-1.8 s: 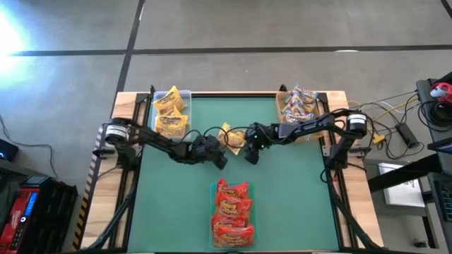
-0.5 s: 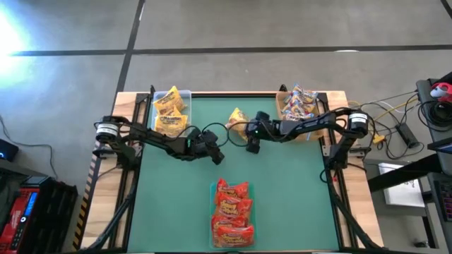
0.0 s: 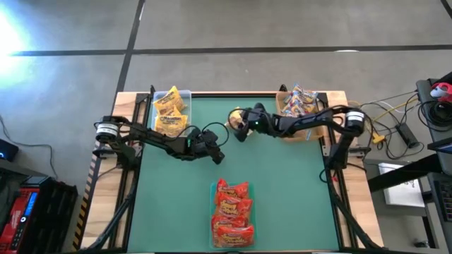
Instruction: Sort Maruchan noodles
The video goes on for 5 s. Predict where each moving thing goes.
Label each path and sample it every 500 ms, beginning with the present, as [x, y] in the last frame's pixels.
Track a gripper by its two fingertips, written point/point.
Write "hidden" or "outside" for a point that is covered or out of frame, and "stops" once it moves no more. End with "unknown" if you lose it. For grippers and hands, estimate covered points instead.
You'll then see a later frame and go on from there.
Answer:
yellow noodle packet: [239, 122] [240, 134] [242, 145] [241, 145] [242, 150] [244, 150] [246, 150] [248, 148] [251, 146] stops
robot's left gripper: [214, 139]/[220, 144] [214, 139]/[220, 144] [216, 138]/[221, 144] [229, 135]/[233, 143] [230, 133]/[232, 140] [223, 122]/[228, 128] [231, 136]/[234, 142] [236, 138]/[238, 143] [241, 134]/[244, 139] [246, 138]/[249, 142] [243, 135]/[247, 139]
robot's right gripper: [235, 121]/[240, 114] [233, 129]/[237, 123] [235, 143]/[235, 136] [240, 152]/[243, 146] [242, 161]/[245, 154] [247, 159]/[251, 153] [249, 160]/[254, 154] [257, 156]/[262, 150] [258, 152]/[263, 146] stops

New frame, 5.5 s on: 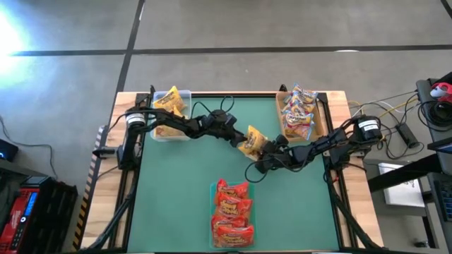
yellow noodle packet: [253, 143] [251, 143] [251, 143] [251, 143] [254, 142] [254, 142] [253, 141] [248, 134] [243, 126] [241, 123] [241, 123]
robot's left gripper: [244, 135]/[247, 138] [244, 134]/[247, 137] [244, 134]/[247, 138] [245, 137]/[248, 141] [249, 137]/[252, 141] [250, 138]/[250, 139] [251, 136]/[251, 136] [250, 125]/[250, 125] [238, 118]/[238, 118] [231, 114]/[232, 115] [229, 113]/[231, 116]
robot's right gripper: [258, 152]/[263, 145] [257, 151]/[262, 145] [255, 150]/[260, 144] [254, 149]/[259, 142] [255, 149]/[260, 142] [255, 149]/[260, 142] [259, 147]/[263, 141] [266, 144]/[270, 137] [267, 146]/[272, 139] [253, 136]/[258, 130] [248, 127]/[253, 122]

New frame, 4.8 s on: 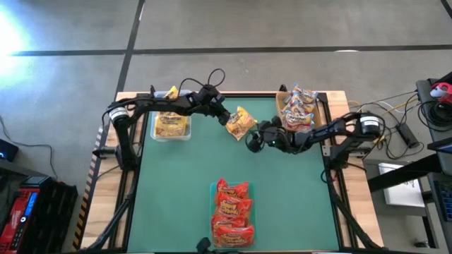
yellow noodle packet: [241, 123] [240, 123] [239, 123] [239, 123] [238, 124] [238, 124] [238, 126] [236, 128] [234, 130] [231, 128] [229, 125]
robot's left gripper: [228, 111]/[230, 114] [231, 112]/[233, 115] [231, 113]/[233, 116] [231, 113]/[233, 116] [232, 116]/[234, 119] [231, 121]/[234, 124] [232, 124]/[232, 124] [232, 126]/[232, 126] [229, 127]/[229, 127] [226, 121]/[227, 123] [222, 121]/[226, 127]
robot's right gripper: [250, 130]/[255, 125] [244, 126]/[249, 121] [244, 131]/[249, 126] [243, 130]/[248, 125] [242, 130]/[247, 125] [242, 131]/[246, 125] [239, 132]/[243, 126] [242, 138]/[245, 132] [245, 138]/[248, 131] [237, 134]/[241, 128] [239, 138]/[242, 132]

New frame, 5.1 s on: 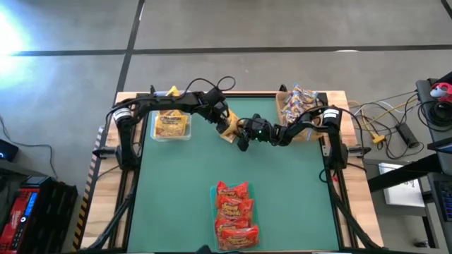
yellow noodle packet: [229, 125] [228, 125] [230, 127] [230, 126] [230, 126] [229, 126] [228, 126] [211, 122] [189, 117] [174, 117] [172, 122]
robot's left gripper: [222, 121]/[227, 127] [218, 114]/[224, 119] [221, 120]/[226, 124] [224, 122]/[228, 126] [226, 122]/[229, 125] [226, 123]/[231, 127] [229, 124]/[231, 126] [228, 123]/[228, 123] [206, 115]/[206, 115] [174, 116]/[174, 116] [170, 124]/[171, 125]
robot's right gripper: [239, 138]/[242, 132] [239, 139]/[242, 133] [239, 139]/[242, 133] [239, 139]/[242, 133] [238, 139]/[242, 133] [238, 139]/[242, 133] [237, 138]/[241, 132] [242, 138]/[245, 132] [245, 139]/[248, 133] [245, 140]/[248, 133] [248, 141]/[251, 134]

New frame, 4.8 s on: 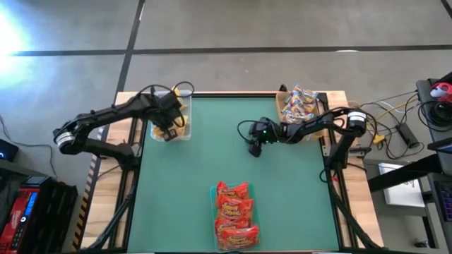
robot's left gripper: [169, 125]/[169, 125] [172, 117]/[173, 120] [167, 105]/[170, 108] [169, 105]/[171, 108] [173, 113]/[175, 116] [176, 116]/[178, 119] [178, 118]/[180, 121] [179, 119]/[181, 122] [174, 116]/[175, 119] [162, 112]/[163, 115] [162, 112]/[164, 115]
robot's right gripper: [246, 141]/[249, 134] [253, 140]/[256, 133] [264, 134]/[267, 127] [271, 126]/[276, 119] [275, 126]/[280, 120] [277, 127]/[282, 121] [277, 127]/[282, 121] [277, 127]/[282, 121] [279, 124]/[284, 117] [284, 118]/[289, 112] [286, 118]/[291, 111]

